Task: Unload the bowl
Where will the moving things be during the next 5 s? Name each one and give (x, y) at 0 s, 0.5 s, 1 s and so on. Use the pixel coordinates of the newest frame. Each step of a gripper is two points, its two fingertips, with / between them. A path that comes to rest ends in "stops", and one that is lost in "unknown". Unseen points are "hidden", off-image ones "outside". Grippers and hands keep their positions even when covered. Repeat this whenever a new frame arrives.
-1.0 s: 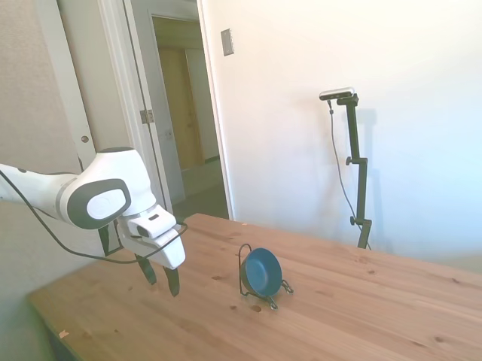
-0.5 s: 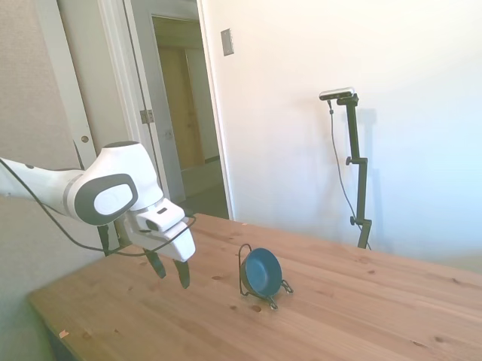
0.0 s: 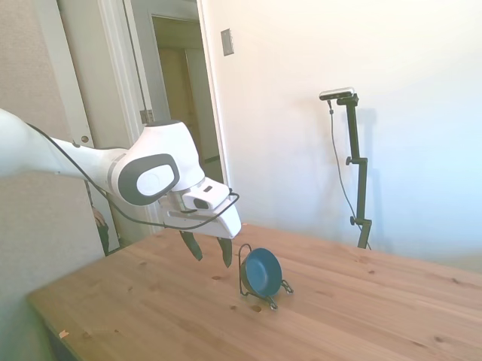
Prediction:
blue bowl: (261, 272) (261, 272) (261, 272) (261, 272) (261, 272) (264, 273) (265, 265) (243, 267) (220, 269) (210, 280) (218, 302)
gripper: (228, 263)/(201, 257) (253, 260)/(223, 258) (258, 264)/(227, 262) (263, 272)/(232, 270) (260, 268)/(234, 267) (254, 268)/(243, 267) (246, 265)/(246, 265) (229, 251)/(229, 251) (197, 258)/(197, 258) (182, 281)/(182, 281) (199, 297)/(199, 297)

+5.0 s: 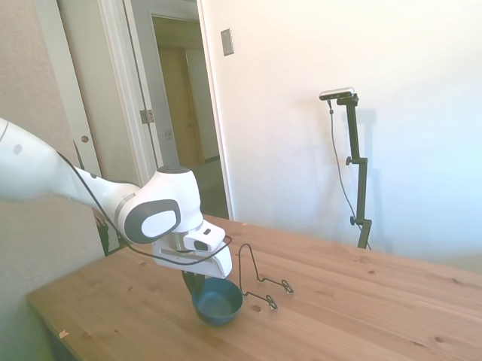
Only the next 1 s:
gripper: (199, 297)/(199, 297) (194, 301)/(192, 300) (191, 305)/(179, 300)

